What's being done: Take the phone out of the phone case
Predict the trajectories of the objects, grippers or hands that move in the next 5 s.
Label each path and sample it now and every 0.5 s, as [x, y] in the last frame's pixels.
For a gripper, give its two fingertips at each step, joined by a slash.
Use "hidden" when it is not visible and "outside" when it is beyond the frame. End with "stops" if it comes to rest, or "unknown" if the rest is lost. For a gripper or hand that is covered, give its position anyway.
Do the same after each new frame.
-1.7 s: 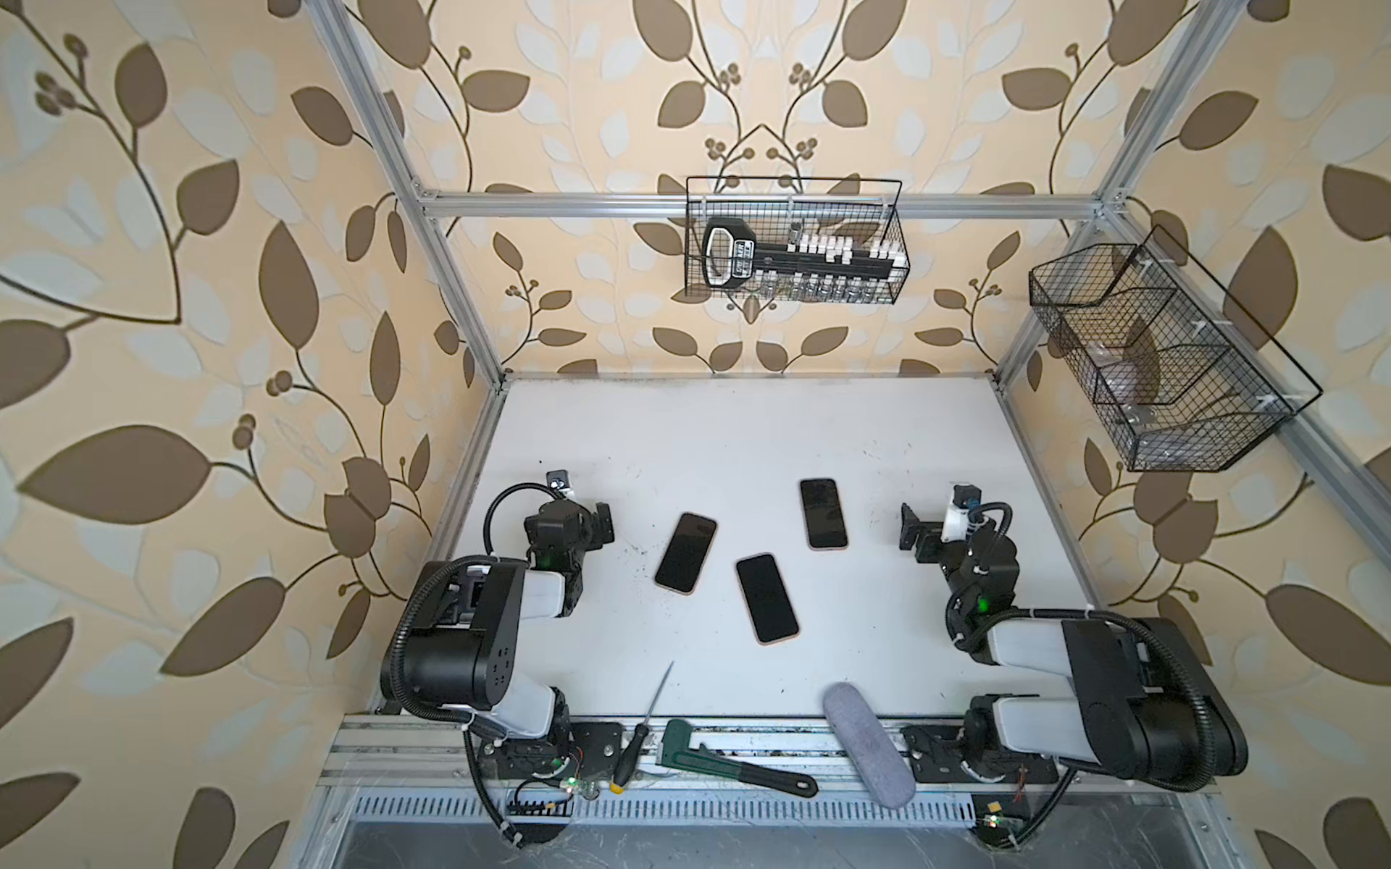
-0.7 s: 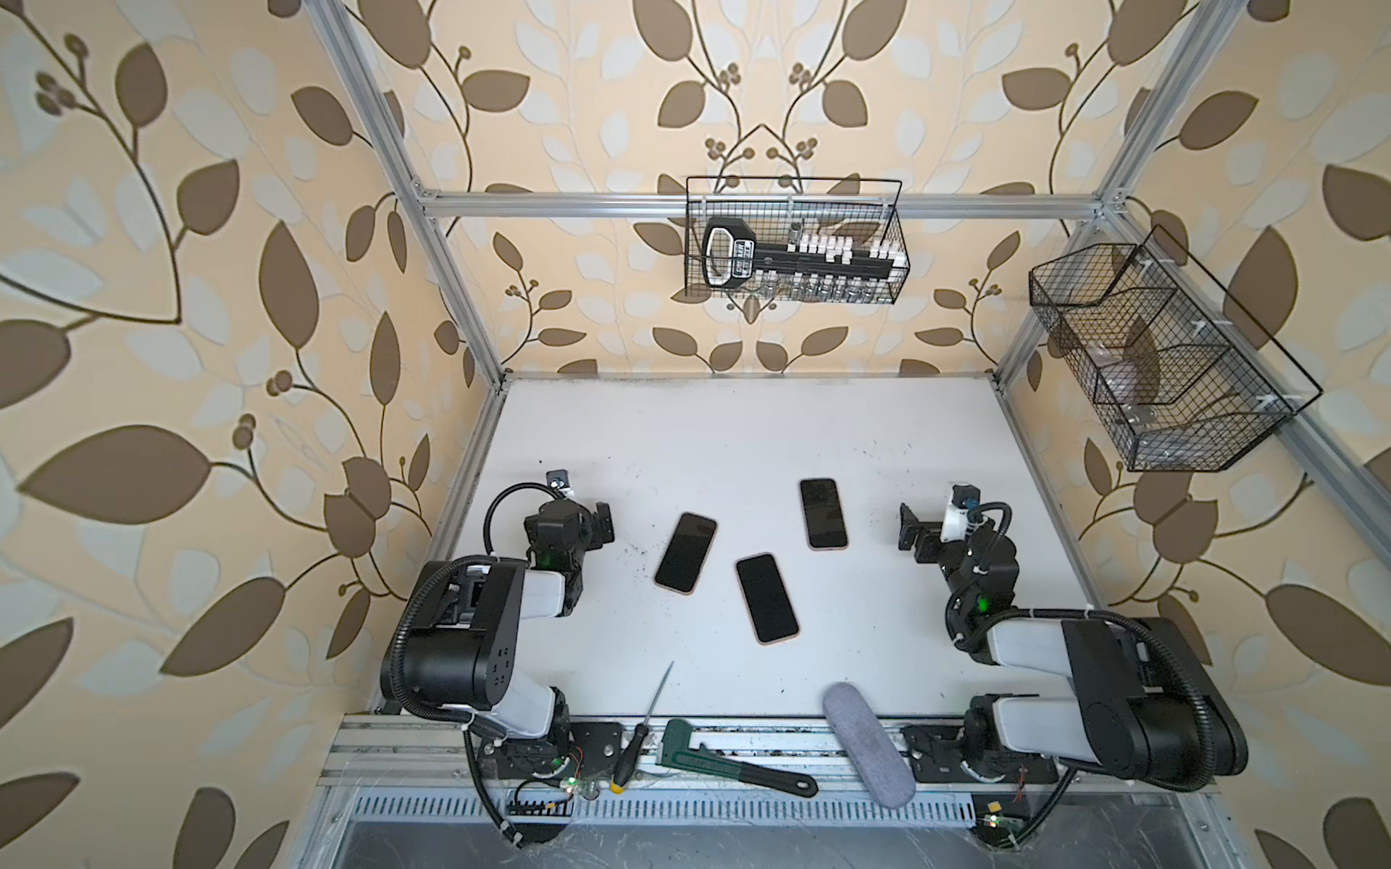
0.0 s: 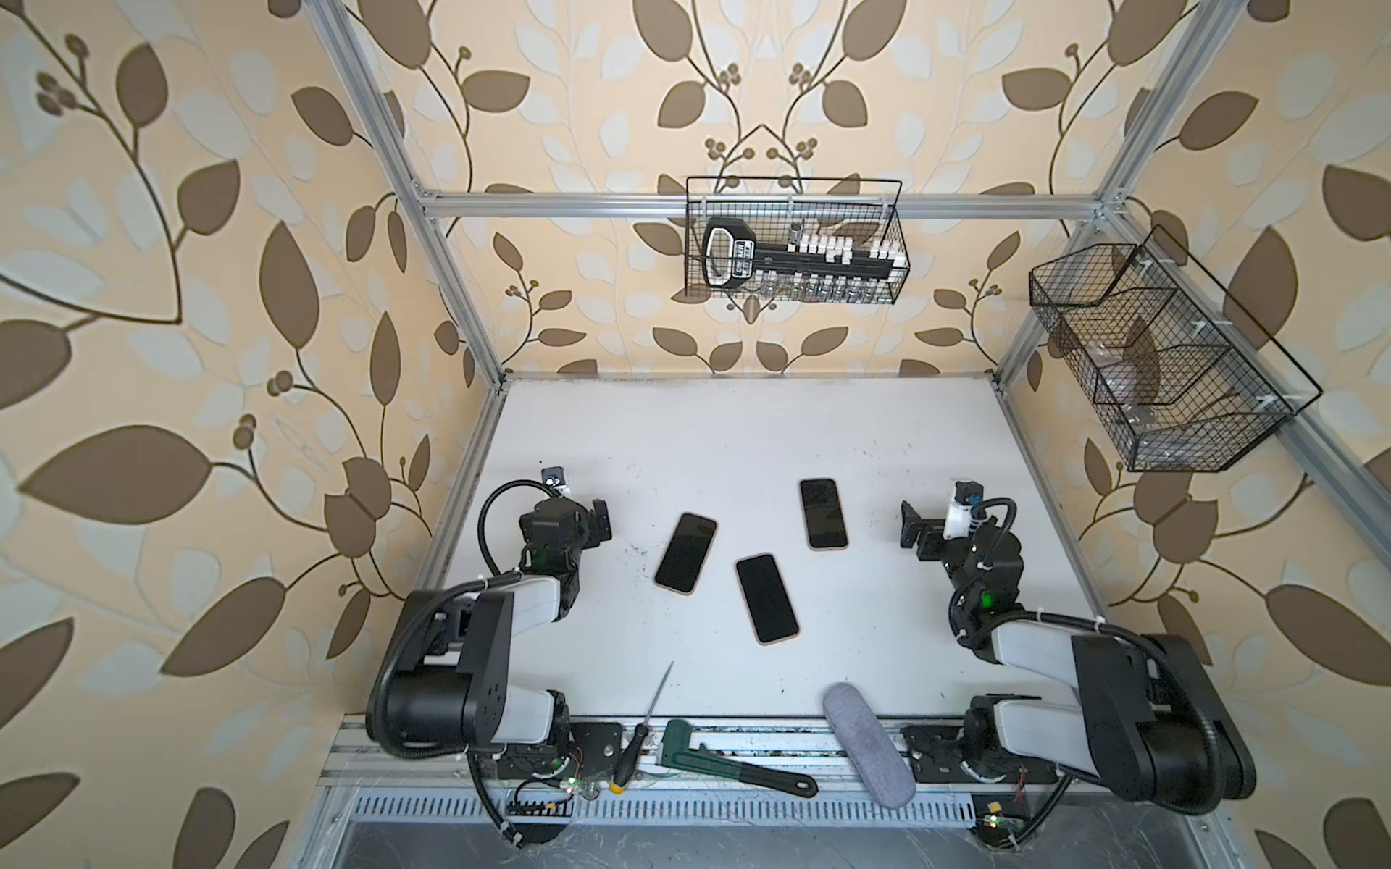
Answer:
black smartphone: [824, 513] [824, 513] [824, 513] [824, 513] [824, 513] [824, 513] [823, 513] [822, 512] [820, 509] [809, 508] [788, 510]
pink phone case: [824, 513] [824, 513] [824, 513] [824, 513] [824, 513] [824, 513] [823, 513] [822, 512] [820, 509] [809, 508] [788, 510]
left gripper: [604, 506]/[604, 534] [615, 476]/[620, 505] [626, 446]/[635, 475] [629, 434]/[640, 462] [627, 433]/[638, 461] [626, 432]/[637, 461] [625, 432]/[637, 461] [627, 432]/[641, 462] [662, 441]/[683, 470] [731, 453]/[755, 479] [750, 458]/[769, 482]
right gripper: [906, 504]/[904, 543] [865, 504]/[865, 542] [823, 504]/[826, 541] [805, 505]/[810, 540] [803, 506]/[809, 538] [801, 505]/[807, 536] [798, 502]/[804, 534] [799, 502]/[805, 532] [801, 500]/[808, 530] [792, 500]/[799, 527] [771, 504]/[777, 527]

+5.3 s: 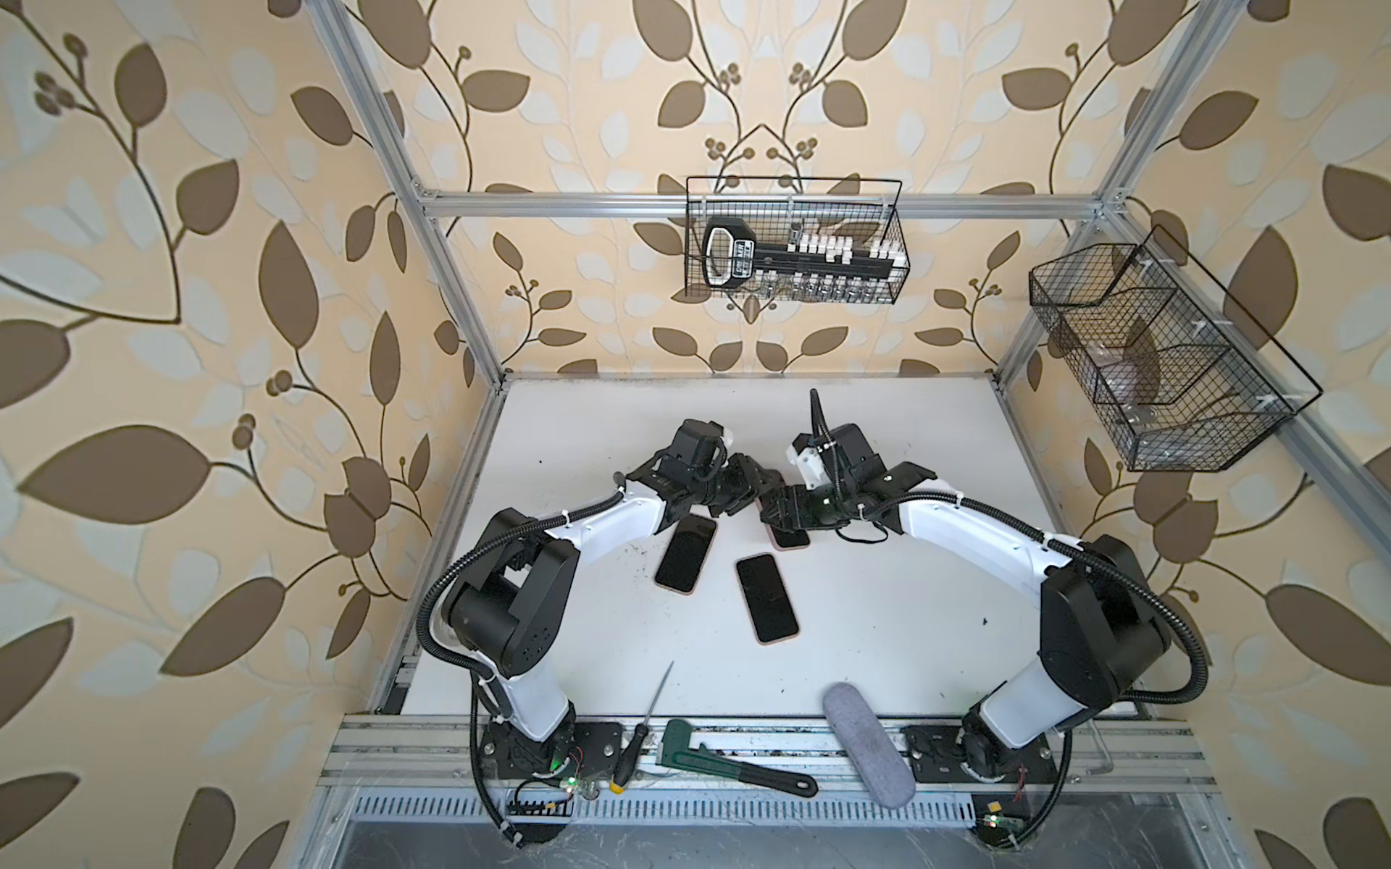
black smartphone: [782, 508] [780, 502] [780, 485] [768, 444] stops
pink phone case: [782, 508] [780, 502] [780, 485] [768, 444] stops
left gripper: [754, 463]/[772, 482] [756, 471]/[767, 484] [756, 465]/[760, 474] [744, 436]/[742, 447] stops
right gripper: [763, 502]/[769, 524] [765, 498]/[769, 517] [783, 490]/[789, 509] [823, 483]/[832, 494] [790, 484]/[799, 497] [774, 478]/[781, 489] [773, 472]/[778, 483] [774, 471]/[779, 482] [774, 471]/[780, 482] [781, 482]/[785, 492] [796, 490]/[795, 499]

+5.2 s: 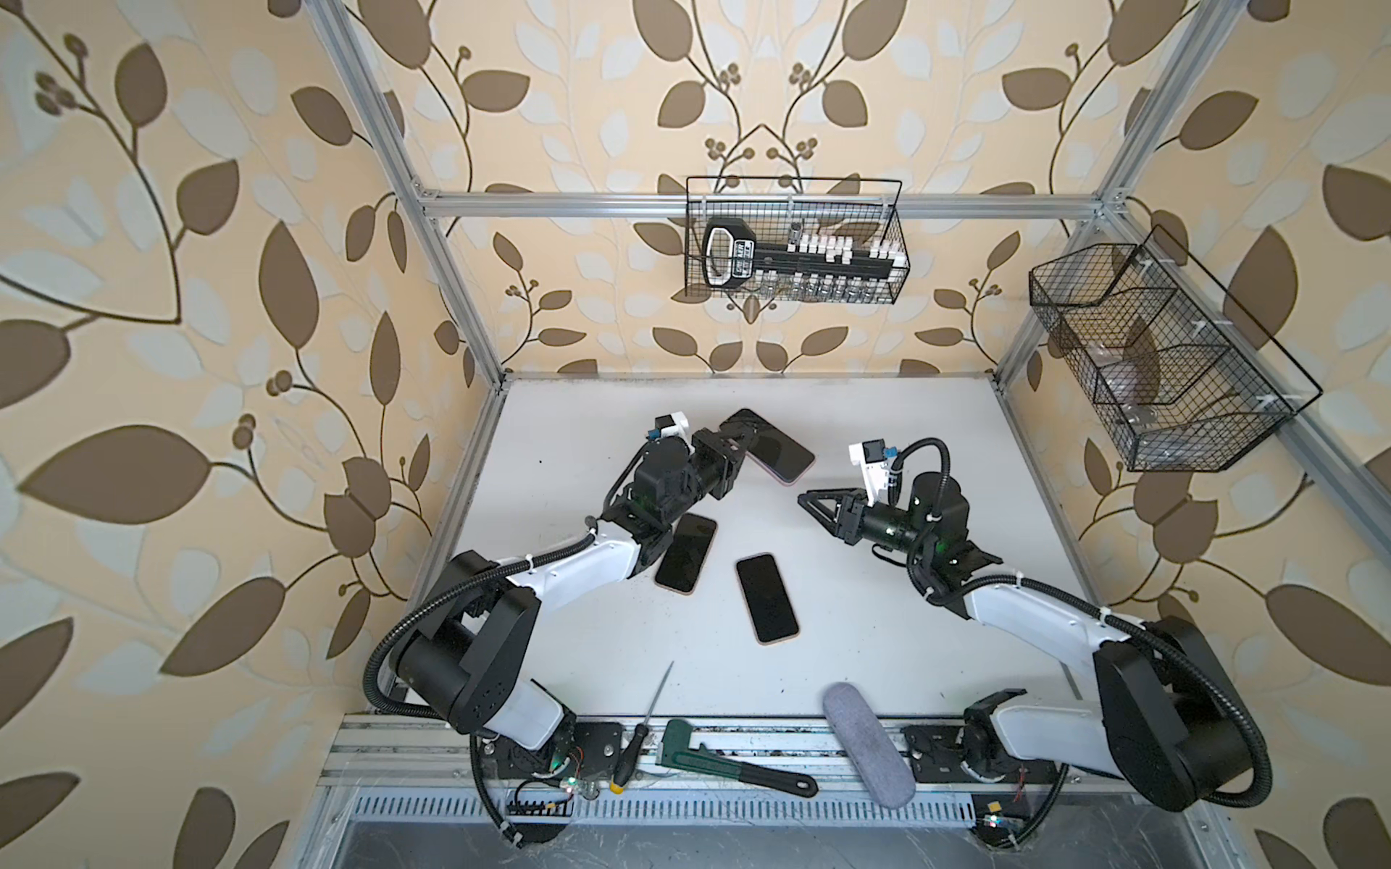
black smartphone: [767, 445] [758, 429] [753, 422] [755, 437] [757, 439] [759, 442] [759, 444] [761, 445] [761, 448] [759, 439] [742, 430]
pink phone case: [767, 445] [758, 429] [753, 422] [755, 437] [757, 439] [759, 442] [759, 444] [761, 445] [761, 448] [759, 439] [742, 431]
left gripper: [745, 437]/[743, 448] [745, 413]/[742, 422] [748, 400]/[743, 408] [757, 413]/[751, 420] [761, 416]/[755, 422] [763, 417]/[756, 424] [763, 418]/[757, 424] [765, 419]/[759, 426] [765, 421]/[759, 427] [759, 412]/[753, 419] [734, 408]/[730, 417]
right gripper: [802, 493]/[800, 502] [816, 472]/[800, 496] [817, 461]/[796, 494] [789, 475]/[782, 502] [781, 480]/[774, 501] [776, 485]/[769, 500] [776, 488]/[770, 501] [778, 491]/[772, 504] [780, 491]/[772, 507] [788, 482]/[781, 504] [803, 472]/[795, 494]

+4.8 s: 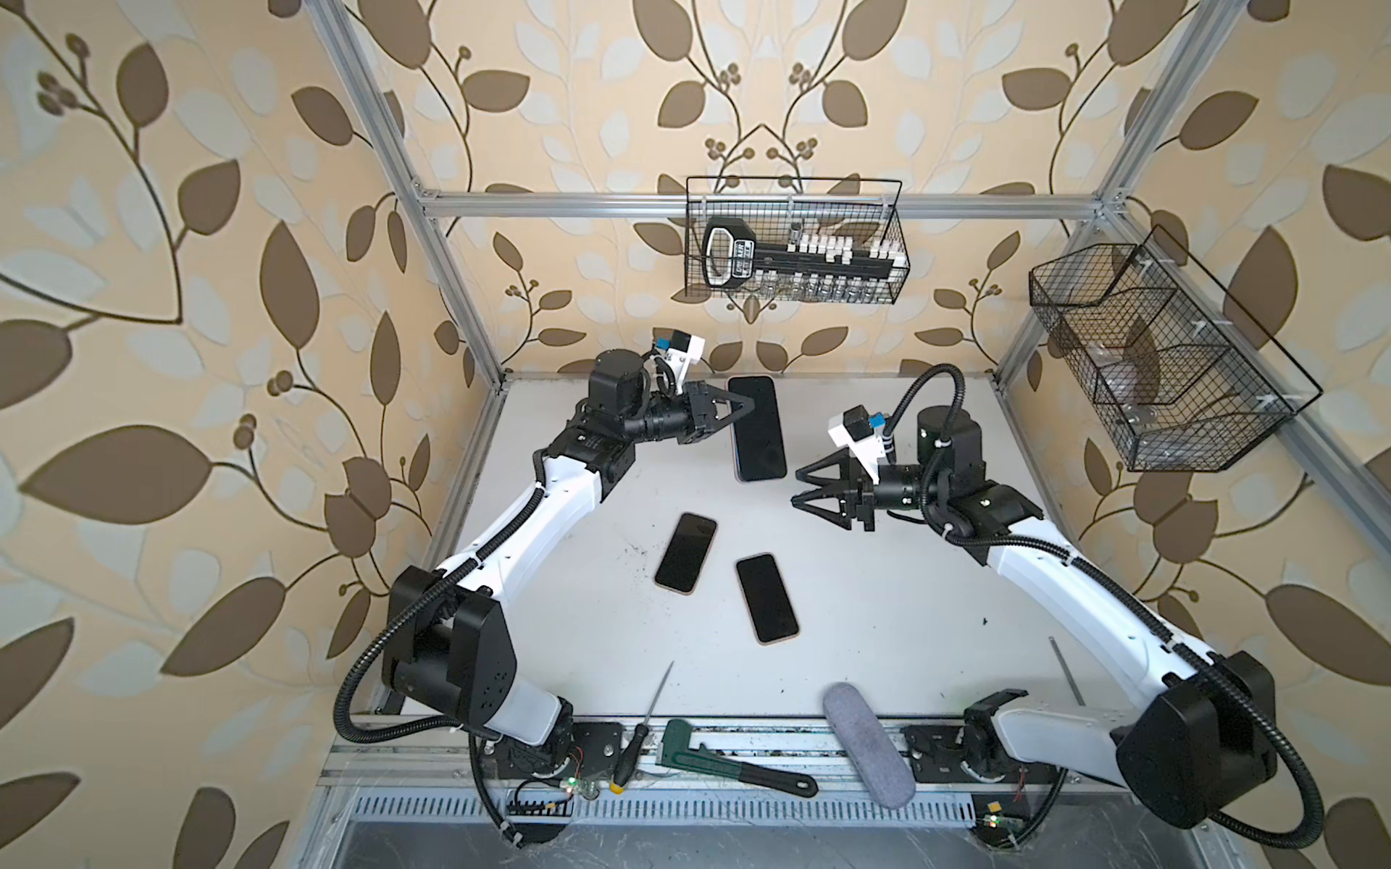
black smartphone: [756, 428] [721, 433] [705, 436] [717, 436] [727, 438] [730, 437] [742, 431] [753, 427] [765, 430] [778, 434] [781, 435]
pink phone case: [756, 428] [721, 435] [705, 438] [717, 438] [727, 441] [730, 439] [742, 433] [753, 429] [765, 433] [778, 436] [781, 438]
left gripper: [752, 402]/[748, 411] [707, 417]/[704, 427] [686, 424]/[683, 435] [698, 423]/[696, 433] [709, 425]/[707, 436] [713, 422]/[710, 433] [722, 416]/[720, 427] [736, 412]/[733, 422] [749, 414]/[746, 425] [762, 417]/[758, 427] [767, 418]/[760, 434]
right gripper: [796, 474]/[791, 500] [813, 470]/[801, 486] [808, 471]/[797, 481] [782, 474]/[780, 483] [775, 470]/[773, 479] [774, 465]/[772, 474] [783, 459]/[781, 470] [794, 454]/[789, 467] [807, 453]/[799, 471] [819, 452]/[809, 475] [822, 452]/[812, 472]

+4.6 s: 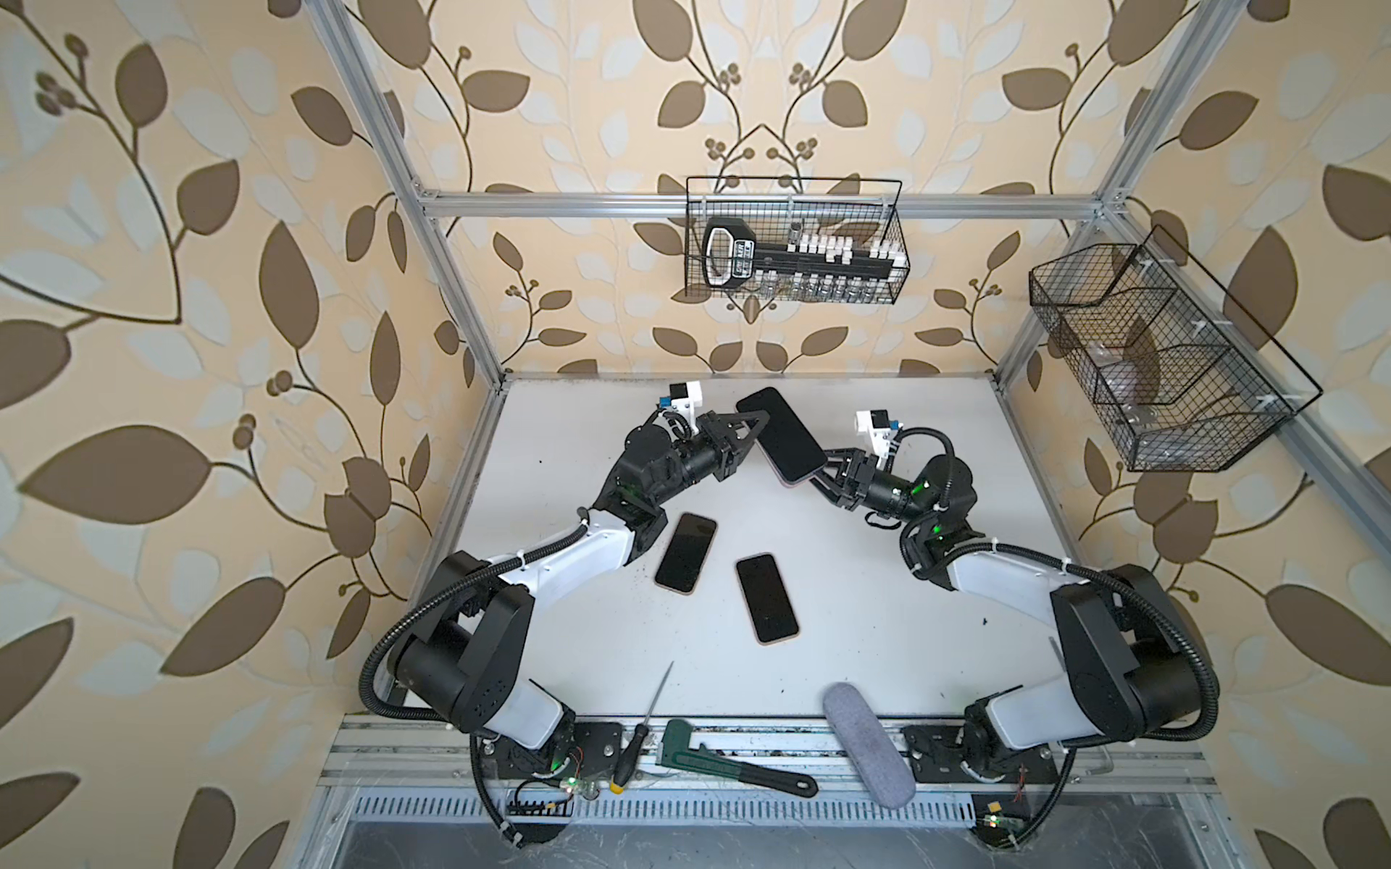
black smartphone: [780, 434] [781, 435] [782, 436] [779, 437] [775, 437] [767, 434] [762, 428] [759, 432] [758, 436] stops
pink phone case: [780, 437] [781, 439] [782, 441] [779, 440] [775, 439] [767, 439] [762, 434] [759, 437] [758, 443] stops
left gripper: [765, 417]/[761, 428] [768, 418]/[760, 435] [771, 419]/[759, 442] [763, 411]/[750, 444] [752, 404]/[741, 447] [755, 429]/[746, 474] [763, 437]/[754, 482] [764, 439]/[757, 479] [764, 441]/[758, 477] [761, 449]/[755, 475] [753, 460]/[752, 475]
right gripper: [822, 452]/[811, 476] [822, 452]/[813, 471] [822, 452]/[815, 466] [818, 452]/[811, 466] [812, 452]/[805, 467] [799, 452]/[791, 465] [793, 450]/[784, 463] [788, 454]/[779, 464] [785, 457]/[776, 468] stops

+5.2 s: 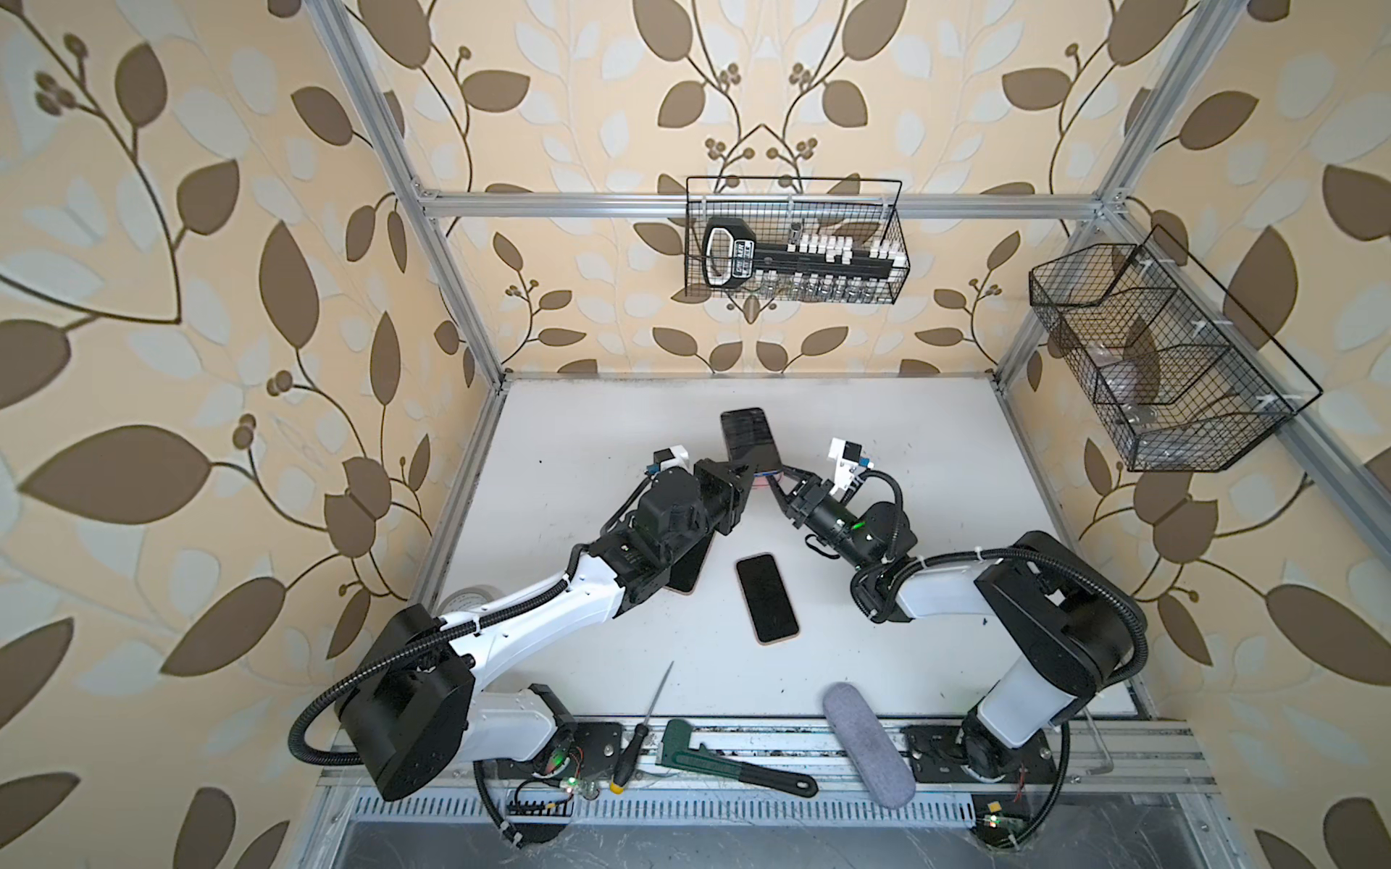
black smartphone: [750, 441] [754, 441] [759, 441] [769, 444] [775, 443] [773, 436] [769, 429] [766, 427] [766, 434] [781, 458] [790, 474]
pink phone case: [750, 448] [754, 448] [759, 449] [776, 447] [817, 453] [858, 467] [894, 481] [909, 488] stops
left gripper: [750, 465]/[750, 476] [754, 464]/[754, 475] [759, 463]/[759, 474] [769, 465]/[767, 476] [774, 466]/[772, 477] [771, 460]/[768, 471] [765, 453]/[763, 464] [762, 451]/[760, 461] [762, 456]/[760, 467] [777, 478]/[773, 489] [786, 493]/[782, 504]
right gripper: [776, 465]/[767, 476] [778, 467]/[770, 477] [779, 469]/[773, 478] [797, 468]/[791, 478] [833, 471]/[828, 481] [873, 480]/[868, 489] [911, 491]/[905, 500] [932, 489]/[921, 501] [935, 476]/[918, 492] [920, 476]/[901, 488] [920, 486]/[900, 492]

